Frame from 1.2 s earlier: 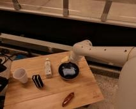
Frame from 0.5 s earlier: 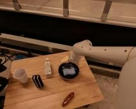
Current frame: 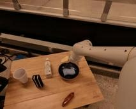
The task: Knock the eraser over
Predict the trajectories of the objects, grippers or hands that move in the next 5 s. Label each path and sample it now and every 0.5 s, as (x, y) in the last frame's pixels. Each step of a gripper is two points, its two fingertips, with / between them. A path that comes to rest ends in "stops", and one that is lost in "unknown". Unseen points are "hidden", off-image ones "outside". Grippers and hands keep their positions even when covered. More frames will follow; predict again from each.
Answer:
robot's right gripper: (62, 62)/(77, 65) (62, 62)/(77, 65) (62, 62)/(77, 65) (64, 64)/(75, 65) (64, 65)/(74, 66) (65, 66)/(71, 66) (64, 68)/(68, 68) (62, 71)/(66, 71) (60, 73)/(64, 73) (59, 75)/(63, 74) (56, 74)/(60, 73)

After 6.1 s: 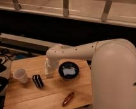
robot's right gripper: (48, 73)/(52, 72) (45, 76)/(50, 75) (44, 69)/(48, 68) (39, 69)/(43, 68) (39, 72)/(43, 71) (36, 75)/(40, 74) (35, 77)/(39, 75) (34, 77)/(39, 76) (34, 78)/(38, 76) stops

